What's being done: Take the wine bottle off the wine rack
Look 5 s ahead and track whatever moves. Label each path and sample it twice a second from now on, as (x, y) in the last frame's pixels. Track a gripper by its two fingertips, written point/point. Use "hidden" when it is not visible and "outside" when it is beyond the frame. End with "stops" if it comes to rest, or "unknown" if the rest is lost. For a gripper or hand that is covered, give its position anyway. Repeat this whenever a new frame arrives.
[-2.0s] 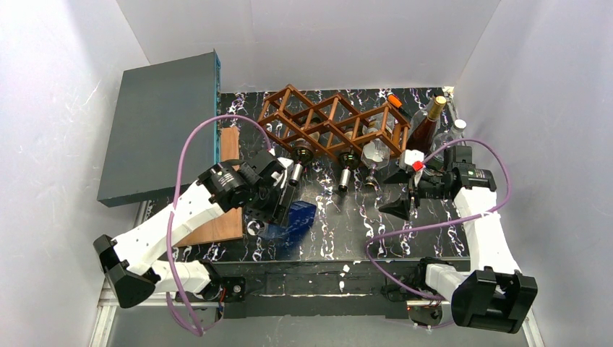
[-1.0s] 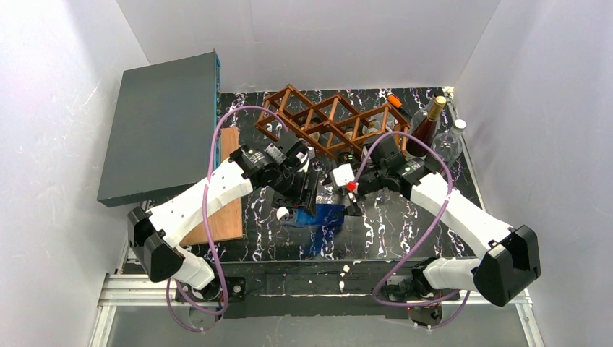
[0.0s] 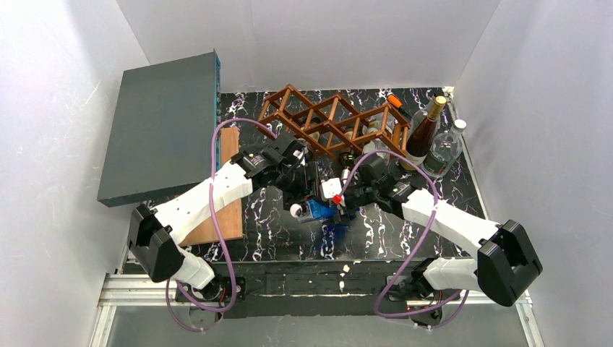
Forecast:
blue glass bottle: (324, 212) (324, 214) (327, 214) (333, 213) (335, 213) (337, 214) stops
robot's left gripper: (313, 211)/(328, 206) (309, 212)/(329, 204) (300, 203)/(319, 198) (291, 190)/(308, 196) (281, 189)/(294, 217) (300, 194)/(307, 225) (320, 196)/(326, 227) (326, 198)/(330, 215) (328, 196)/(332, 212) stops
robot's right gripper: (322, 224)/(317, 198) (322, 226)/(316, 204) (324, 227)/(318, 205) (327, 226)/(321, 205) (329, 224)/(324, 204) (329, 223)/(324, 203) (330, 222)/(326, 202) (331, 222)/(326, 203) (332, 213)/(324, 185) (329, 207)/(322, 179) (328, 207)/(323, 187)

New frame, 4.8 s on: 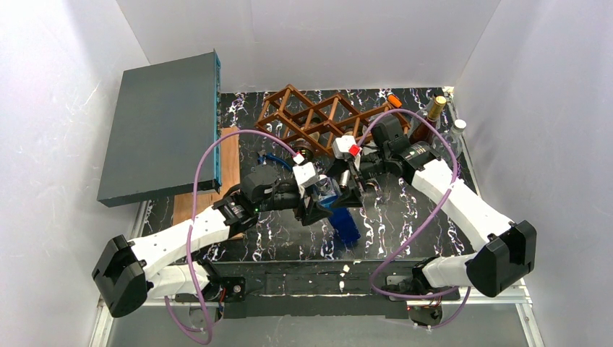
blue glass bottle: (340, 213) (342, 213) (360, 206) (397, 187) (424, 173) (433, 165) (435, 164) (436, 164) (435, 169) (438, 171) (438, 173)
robot's left gripper: (328, 195)/(333, 212) (329, 195)/(334, 212) (315, 189)/(325, 218) (293, 191)/(306, 217) (284, 190)/(298, 217) stops
robot's right gripper: (329, 207)/(322, 180) (329, 207)/(323, 187) (353, 197)/(352, 177) (393, 170)/(401, 152) (414, 155)/(429, 144) (427, 143)/(445, 136) (434, 138)/(453, 133) (437, 139)/(456, 134) (437, 141)/(455, 136) (438, 147)/(457, 141) (438, 149)/(463, 141)

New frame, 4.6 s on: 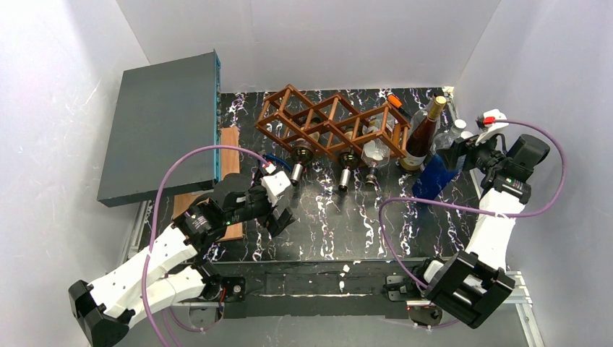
robot's right gripper: (439, 149)/(463, 141) (437, 153)/(463, 144) (434, 157)/(457, 147) (433, 157)/(451, 148) (436, 149)/(453, 141) (436, 146)/(453, 138) (432, 152)/(455, 142) (441, 140)/(466, 127) (455, 118)/(485, 100) (429, 125)/(452, 106) (385, 166)/(401, 146)

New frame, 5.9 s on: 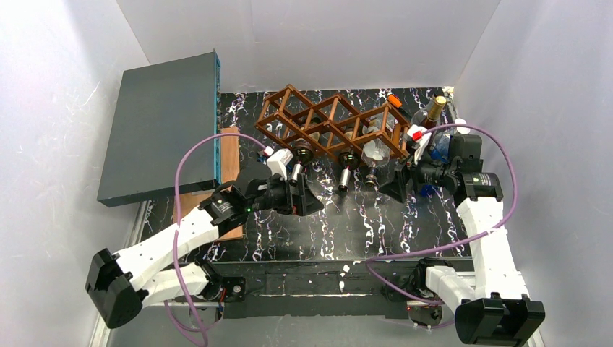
robot's left gripper: (304, 202)/(323, 207) (307, 195)/(328, 199) (324, 183)/(346, 186) (343, 171)/(365, 173) (353, 168)/(376, 171) (359, 162)/(382, 163) (361, 160)/(384, 159) (365, 155)/(387, 153) (366, 157)/(387, 153) stops
robot's right gripper: (379, 187)/(394, 169) (377, 184)/(394, 171) (379, 183)/(400, 172) (385, 187)/(408, 177) (388, 185)/(413, 176) stops

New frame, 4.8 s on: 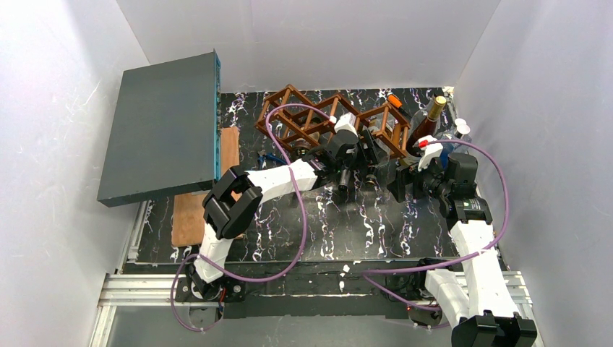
clear bottle with dark cap: (377, 150) (376, 154) (374, 158) (374, 158) (374, 158) (374, 158) (374, 158) (374, 158) (374, 158) (372, 161) (371, 164)
robot's left gripper: (370, 155)/(385, 153) (368, 161)/(383, 159) (366, 165)/(381, 163) (366, 165)/(381, 163) (363, 165)/(381, 162) (364, 161)/(384, 157) (369, 159)/(387, 156) (372, 159)/(386, 157) (371, 160)/(386, 158) (368, 164)/(383, 163) (366, 167)/(380, 167)

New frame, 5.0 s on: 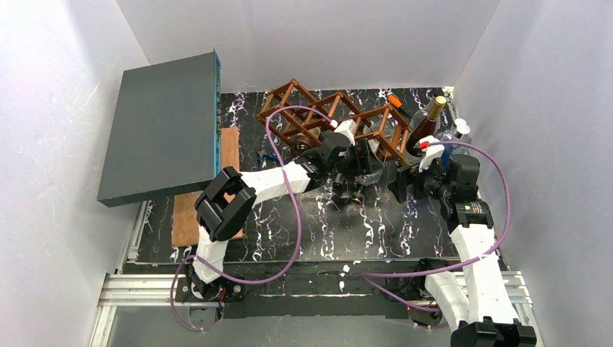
clear bottle with dark cap: (371, 164) (369, 166) (367, 168) (366, 169) (365, 170) (364, 170) (362, 172) (361, 172) (358, 174) (356, 176) (353, 178)
robot's left gripper: (367, 166)/(381, 166) (365, 168)/(380, 168) (364, 170)/(378, 171) (362, 173)/(376, 174) (361, 175)/(375, 176) (360, 176)/(374, 177) (357, 178)/(371, 179) (355, 179)/(369, 182) (352, 180)/(366, 183) (347, 183)/(361, 187) (344, 186)/(357, 190)

